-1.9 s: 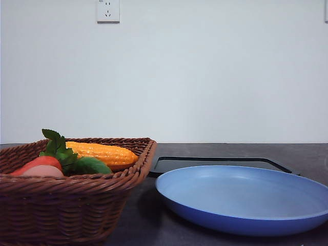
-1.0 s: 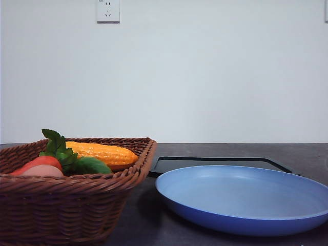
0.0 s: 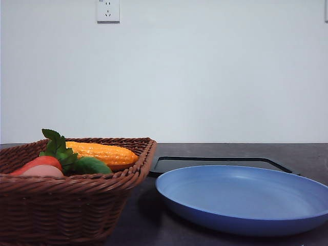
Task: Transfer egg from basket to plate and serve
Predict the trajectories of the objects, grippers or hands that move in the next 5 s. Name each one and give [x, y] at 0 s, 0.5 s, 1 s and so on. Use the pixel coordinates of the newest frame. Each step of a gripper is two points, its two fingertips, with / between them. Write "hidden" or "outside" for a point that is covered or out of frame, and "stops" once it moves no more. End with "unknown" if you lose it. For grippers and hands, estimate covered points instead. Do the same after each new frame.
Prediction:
brown egg: [43, 179] [43, 179] [43, 179] [43, 179] [43, 179] [43, 179] [44, 180] [41, 180] [77, 144] [172, 53] [226, 68]
blue plate: [246, 200] [246, 200] [246, 200] [244, 200] [255, 170] [267, 146] [272, 138] [272, 138] [269, 137] [262, 134] [249, 137]
robot's left gripper: outside [16, 87]/[21, 80] [20, 87]/[33, 68] [20, 87]/[33, 68] [25, 92]/[43, 64] [37, 126]/[65, 110] [47, 188]/[79, 182] [48, 200]/[70, 197] [60, 184]/[73, 182] [173, 45]/[183, 36] [241, 69]/[255, 59]
robot's right gripper: outside outside [304, 180]/[319, 189] [302, 200]/[302, 200] [310, 163]/[310, 163] outside outside outside outside [326, 126]/[326, 126] [318, 133]/[318, 133]

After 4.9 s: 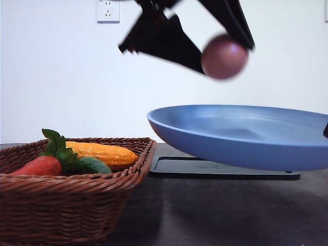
brown egg: [224, 57] [230, 114] [230, 113] [280, 124] [291, 127] [230, 128] [216, 155] [221, 155] [226, 156] [230, 156] [229, 156]
blue plate: [249, 136] [248, 139] [245, 136] [250, 143] [243, 140] [224, 130] [220, 159] stops
robot's left gripper: [234, 49]/[247, 38] [244, 116]/[259, 109] [240, 118]/[265, 107] [233, 120]/[270, 104] [188, 7]/outside outside outside outside outside [36, 23]/[36, 23] [18, 24]/[18, 24]
robot's right gripper: [321, 133]/[321, 133] [317, 133]/[317, 133] [316, 132]/[316, 132] [319, 133]/[319, 133] [305, 143]/[305, 143] [266, 128]/[266, 128] [258, 160]/[258, 160] [252, 157]/[262, 165] [270, 115]/[271, 116] [266, 65]/[266, 65] [286, 38]/[286, 38]

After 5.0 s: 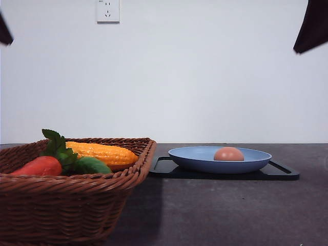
robot's left gripper: [14, 30]/[14, 30] outside outside outside outside outside stops
robot's right gripper: [288, 41]/[288, 41] [278, 81]/[278, 81] [278, 79]/[278, 79] [278, 79]/[278, 79] [278, 80]/[278, 80] [278, 79]/[278, 79] [278, 80]/[278, 80] [288, 73]/[288, 73] outside outside outside

